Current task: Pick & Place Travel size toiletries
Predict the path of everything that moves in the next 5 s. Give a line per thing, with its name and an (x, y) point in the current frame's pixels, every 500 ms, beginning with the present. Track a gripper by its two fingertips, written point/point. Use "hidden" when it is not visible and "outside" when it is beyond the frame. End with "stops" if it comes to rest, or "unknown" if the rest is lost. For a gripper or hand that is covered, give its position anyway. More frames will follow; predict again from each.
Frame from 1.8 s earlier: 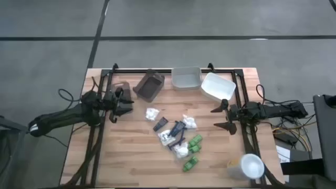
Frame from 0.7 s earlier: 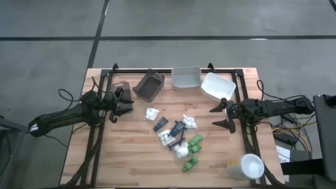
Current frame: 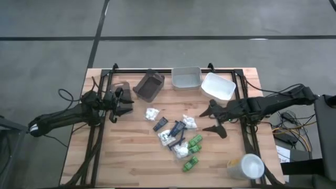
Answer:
small green bottle: (195, 141) (195, 141) (195, 141) (195, 141) (195, 141) (195, 141) (194, 142) (193, 142) (192, 138) (191, 128) (188, 106)
robot's right gripper: (202, 131)/(199, 118) (196, 144)/(193, 131) (199, 146)/(193, 135) (202, 145)/(195, 135) (200, 145)/(193, 135) (199, 143)/(194, 137) (199, 142)/(196, 138) (198, 145)/(195, 141) (197, 141)/(195, 136) (193, 132)/(192, 126) (189, 111)/(189, 105)

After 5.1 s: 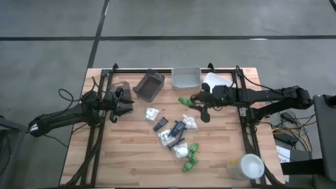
small green bottle: (187, 102) (191, 87) (203, 86) (214, 84) (223, 83) hidden (223, 94) (223, 94) (223, 94) (223, 94) hidden
robot's right gripper: (189, 106)/(189, 100) (192, 92)/(194, 87) (205, 85)/(207, 81) (215, 86)/(219, 84) (220, 91)/(225, 92) (222, 93)/(227, 95) (221, 92)/(227, 94) (218, 88)/(223, 88) (214, 88)/(218, 87) (207, 99)/(208, 96) (198, 113)/(198, 107)

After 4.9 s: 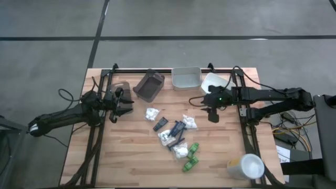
small green bottle: (193, 150) (193, 150) (193, 150) (193, 150) (193, 150) (193, 151) (193, 151) (193, 150) (192, 144) (187, 135) (187, 119)
robot's right gripper: (200, 110)/(200, 104) (197, 133)/(193, 125) (193, 145)/(188, 137) (196, 152)/(190, 145) (197, 153)/(190, 146) (196, 152)/(192, 147) (196, 151)/(192, 147) (198, 149)/(194, 145) (197, 144)/(194, 139) (194, 136)/(191, 130) (191, 120)/(189, 115)

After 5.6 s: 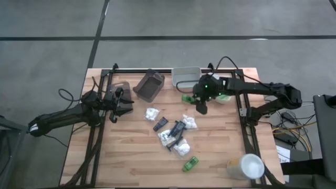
small green bottle: (189, 99) (195, 88) (204, 86) (213, 88) (214, 86) stops
robot's right gripper: (191, 103)/(192, 99) (196, 93)/(198, 90) (206, 91)/(208, 88) (212, 90)/(213, 85) (217, 87)/(217, 84) (216, 88)/(218, 85) (211, 92)/(216, 87) (205, 102)/(209, 95) (202, 116)/(204, 110) (196, 141)/(195, 134) (190, 158)/(187, 150)

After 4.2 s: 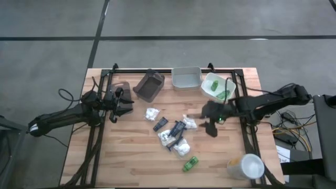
small green bottle: (191, 164) (191, 164) (191, 164) hidden hidden hidden hidden (188, 154) (187, 128) (183, 105) (178, 92)
robot's left gripper: (136, 103)/(134, 109) (136, 103)/(134, 109) (136, 103)/(134, 109) (136, 103)/(134, 109) (136, 103)/(134, 109) (136, 103)/(134, 109) (136, 103)/(134, 109) (136, 103)/(134, 109) (135, 99)/(134, 105) (138, 88)/(138, 92) (161, 84)/(160, 91)
robot's right gripper: (199, 127)/(199, 120) (194, 147)/(192, 141) (189, 165)/(185, 156) (190, 171)/(185, 162) (192, 169)/(187, 162) (191, 169)/(187, 163) (191, 169)/(189, 165) (190, 159)/(187, 154) (186, 127)/(184, 122) (181, 102)/(180, 97) (177, 96)/(177, 91)

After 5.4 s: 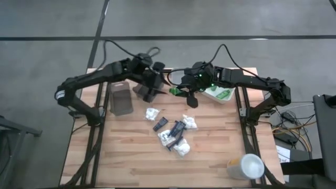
small green bottle: (177, 92) (177, 92) (177, 92) (175, 93) (173, 90) (170, 81) (168, 81) (168, 80) (170, 80) (179, 78) (186, 77)
robot's left gripper: (169, 85)/(166, 93) (173, 87)/(170, 94) (173, 88)/(171, 92) (172, 88)/(171, 92) (167, 86)/(167, 90) (165, 79)/(166, 81) (163, 79)/(165, 81) (163, 79)/(165, 81) (163, 78)/(165, 82) (163, 76)/(165, 82) (171, 74)/(171, 80)
robot's right gripper: (176, 95)/(176, 90) (176, 94)/(175, 89) (176, 94)/(175, 89) (176, 94)/(176, 89) (175, 91)/(176, 82) (169, 86)/(171, 76) (165, 85)/(167, 78) (167, 83)/(167, 79) (168, 83)/(169, 80) (176, 78)/(177, 75) (188, 75)/(188, 72)

